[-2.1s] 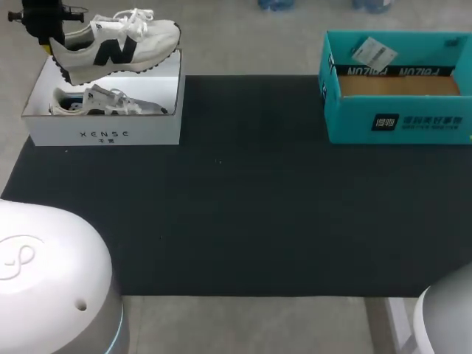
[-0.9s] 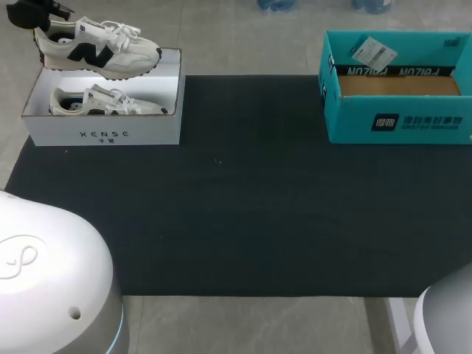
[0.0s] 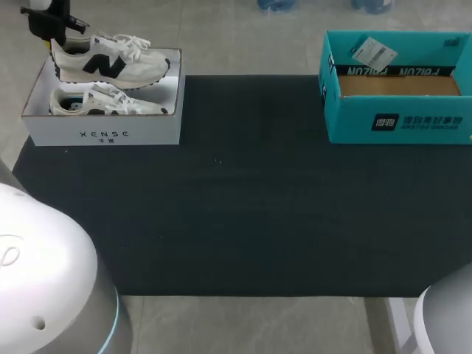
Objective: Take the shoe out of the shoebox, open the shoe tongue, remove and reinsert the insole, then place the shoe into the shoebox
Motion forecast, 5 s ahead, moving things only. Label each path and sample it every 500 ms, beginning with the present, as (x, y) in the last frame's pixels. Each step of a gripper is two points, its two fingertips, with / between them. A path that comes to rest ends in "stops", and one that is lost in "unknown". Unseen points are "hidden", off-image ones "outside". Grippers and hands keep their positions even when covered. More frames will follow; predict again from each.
white sneaker with black logo: (110, 63) (114, 71) (119, 81) stops
robot's left gripper: (55, 49)/(52, 48) (61, 60)/(58, 60) (69, 71)/(66, 70) (75, 75)/(64, 72) (82, 55)/(53, 47) (73, 28)/(41, 20) (66, 28)/(32, 20) (53, 58)/(18, 53) (58, 85)/(24, 83) (66, 93)/(32, 92) (70, 99)/(38, 98)

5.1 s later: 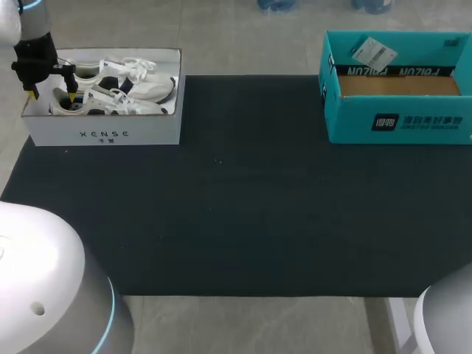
white sneaker with black logo: (108, 109) (108, 109) (108, 109) (109, 108) (110, 107) (107, 100) (102, 88) (110, 85) (125, 88) (141, 91) (187, 138)
robot's left gripper: (71, 100)/(39, 99) (73, 101)/(42, 100) (74, 103)/(43, 101) (66, 103)/(49, 102) (58, 102)/(56, 102) (56, 101)/(54, 101) (50, 87)/(47, 87) (38, 54)/(36, 53) (36, 47)/(33, 47) (75, 71)/(72, 70) (126, 120)/(123, 119)

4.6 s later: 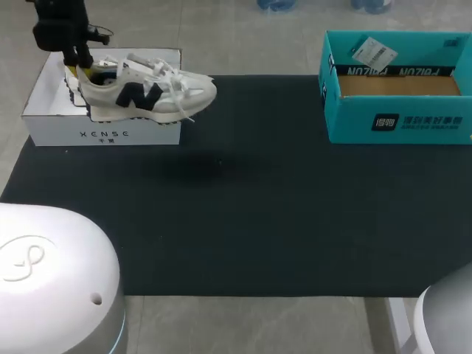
white sneaker with black logo: (144, 91) (197, 149) (229, 183) (235, 190) (242, 187) (250, 198) (258, 207) (261, 213) stops
robot's left gripper: (86, 79)/(83, 79) (134, 130)/(131, 129) (163, 164)/(160, 163) (166, 167)/(163, 166) (172, 170)/(169, 170) (186, 183)/(182, 182) (198, 195)/(195, 195) (203, 199)/(200, 198) (208, 201)/(198, 199) (202, 195)/(163, 196) (173, 197)/(135, 211)

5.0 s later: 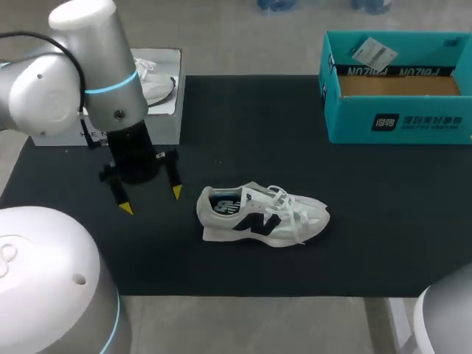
robot's left gripper: (173, 197)/(135, 211) (170, 191)/(133, 210) (148, 203)/(120, 234) (133, 196)/(122, 234) (140, 195)/(128, 230) (131, 199)/(118, 232) (154, 200)/(143, 232) (181, 203)/(171, 234) (196, 204)/(186, 234) (206, 204)/(198, 235) (212, 206)/(205, 236)

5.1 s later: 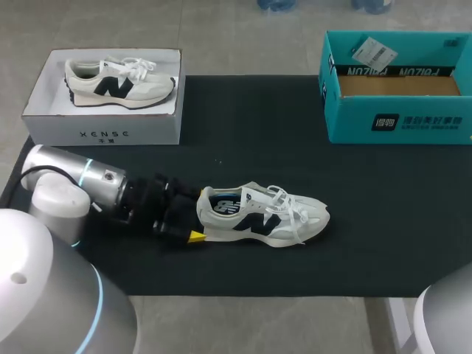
robot's right gripper: outside outside outside (450, 144)/outside (344, 161)/(389, 153) (295, 177)/(338, 176) (294, 179)/(337, 177) (274, 188)/(317, 192) (248, 198)/(290, 203) (232, 200)/(272, 196) (227, 207)/(265, 201)

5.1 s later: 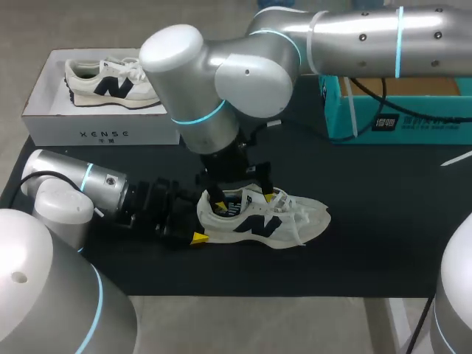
robot's right gripper: (228, 208)/(265, 202) (239, 208)/(267, 205) (271, 197)/(274, 196) (258, 198)/(276, 198) (284, 199)/(285, 199) (302, 200)/(303, 200) (273, 194)/(301, 192) (253, 219)/(286, 201) (250, 218)/(267, 191) (248, 218)/(245, 186) (251, 220)/(243, 186)

